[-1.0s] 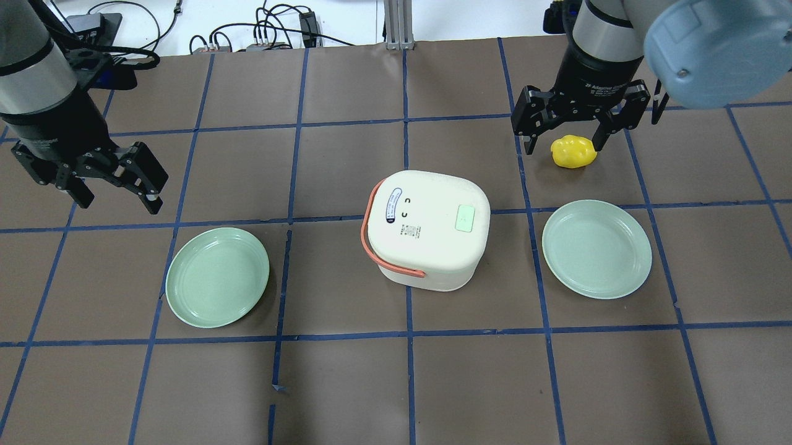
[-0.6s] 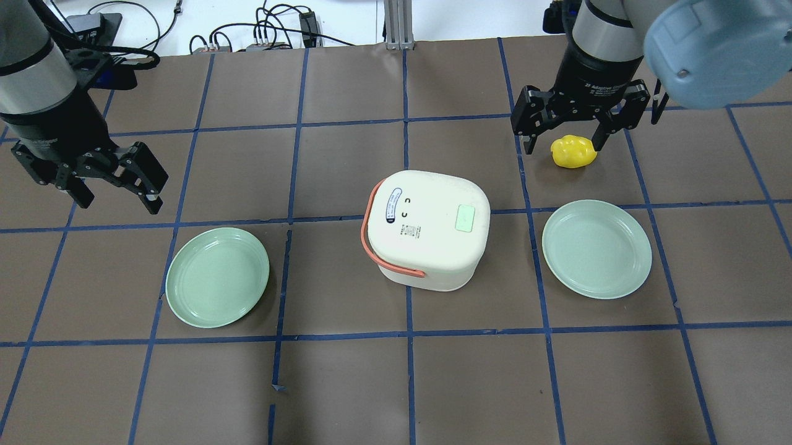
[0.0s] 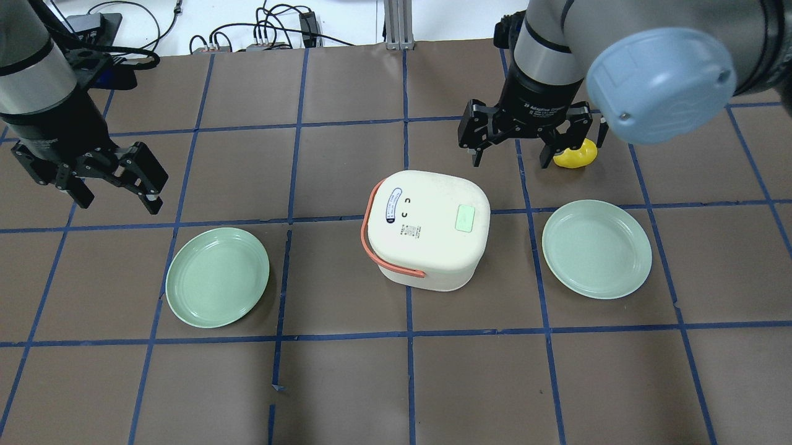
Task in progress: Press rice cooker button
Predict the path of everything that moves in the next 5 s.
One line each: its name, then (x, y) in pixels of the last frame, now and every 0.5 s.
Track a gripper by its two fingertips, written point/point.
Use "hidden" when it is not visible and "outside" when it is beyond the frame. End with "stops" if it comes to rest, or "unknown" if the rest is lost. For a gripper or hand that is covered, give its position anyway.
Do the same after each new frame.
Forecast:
white rice cooker lid: (428, 220) (428, 220) (428, 220) (428, 220) (428, 220) (428, 220) (428, 220) (428, 220) (422, 211) (413, 199) (403, 188)
robot's right gripper: (480, 160)/(542, 162) (459, 179)/(513, 182) (460, 203)/(471, 204) (464, 214)/(465, 214) (465, 219)/(465, 219) (466, 226)/(466, 226) (466, 227)/(466, 227) (466, 228)/(466, 228) (466, 228)/(466, 228) (459, 193)/(467, 193) (450, 119)/(503, 122)

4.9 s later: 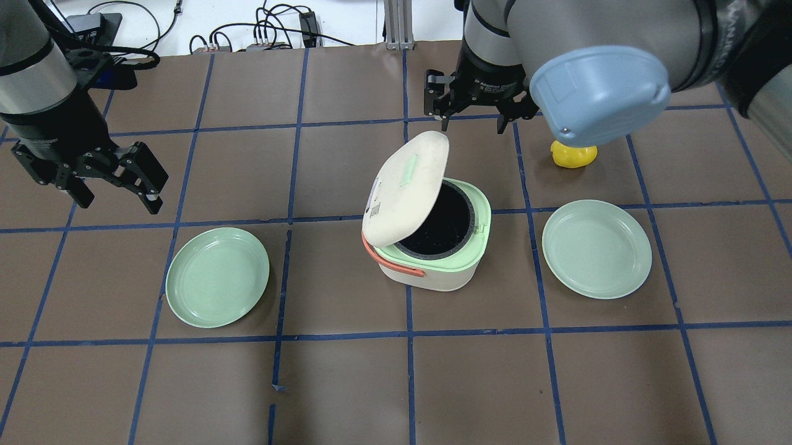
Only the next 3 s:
white rice cooker lid: (406, 189) (380, 181) stops
robot's right gripper: (450, 126)/(495, 129) (488, 103)/(551, 102) (498, 119)/(560, 115) (505, 130)/(567, 124) (506, 133)/(567, 125) (509, 140)/(570, 132) (508, 142)/(569, 134)

